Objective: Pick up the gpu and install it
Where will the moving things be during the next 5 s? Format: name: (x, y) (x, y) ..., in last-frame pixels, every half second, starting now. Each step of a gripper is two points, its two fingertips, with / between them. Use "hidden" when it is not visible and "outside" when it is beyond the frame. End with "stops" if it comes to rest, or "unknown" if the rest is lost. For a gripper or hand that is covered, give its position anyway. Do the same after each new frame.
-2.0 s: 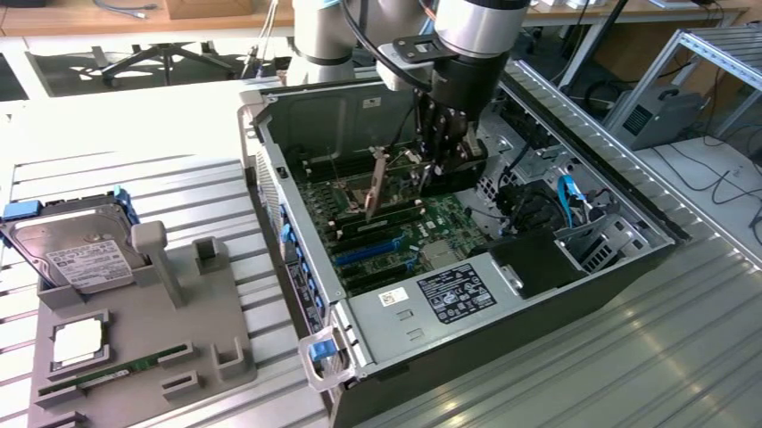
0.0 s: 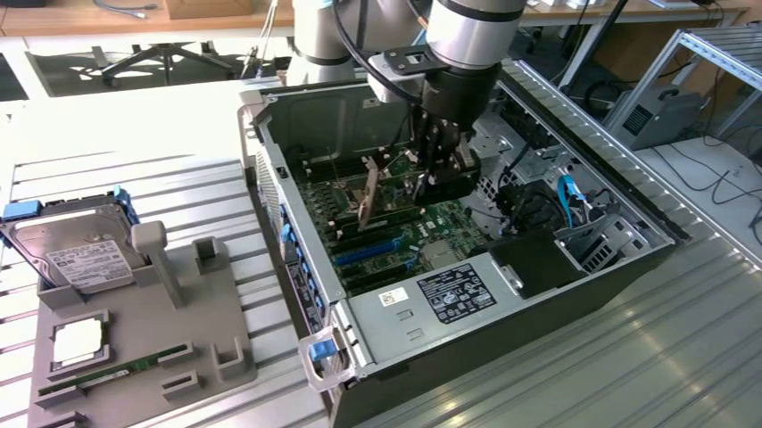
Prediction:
black graphics card: (420, 193) (418, 193) (416, 194) (414, 195) (409, 198) (403, 202) (397, 205) (392, 209) stops
gripper: (421, 178)/(427, 188) (419, 179)/(425, 190) (417, 180)/(422, 191) (414, 181)/(420, 191) (412, 182)/(418, 192) (403, 185)/(408, 195) (396, 190)/(402, 200) (392, 195)/(397, 205) (388, 196)/(394, 207) stops

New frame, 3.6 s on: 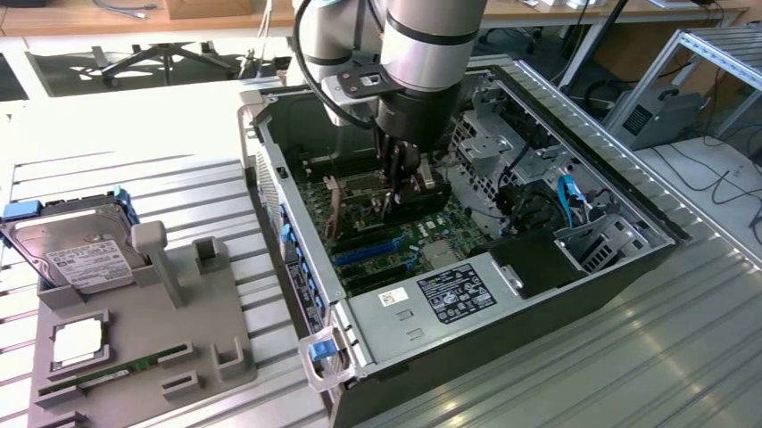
black graphics card: (391, 209) (389, 210) (388, 210) (387, 211) (385, 213) (383, 215) (381, 218) (379, 221) stops
gripper: (390, 196)/(395, 206) (388, 196)/(393, 207) (387, 196)/(392, 207) (385, 197)/(390, 208) (384, 199)/(390, 209) (384, 201)/(389, 212) (381, 204)/(386, 215) (380, 207)/(385, 218) stops

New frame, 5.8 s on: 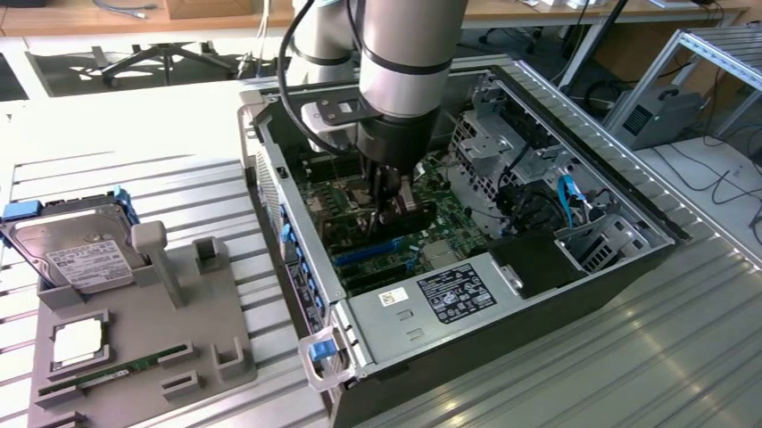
black graphics card: (375, 228) (373, 230) (372, 231) (370, 232) (369, 234) (368, 236) (367, 238) (366, 239) stops
gripper: (376, 214)/(381, 225) (374, 214)/(379, 225) (372, 215)/(377, 226) (371, 217)/(376, 228) (369, 219)/(374, 229) (368, 221)/(373, 231) (368, 222)/(373, 233) (367, 224)/(372, 234) stops

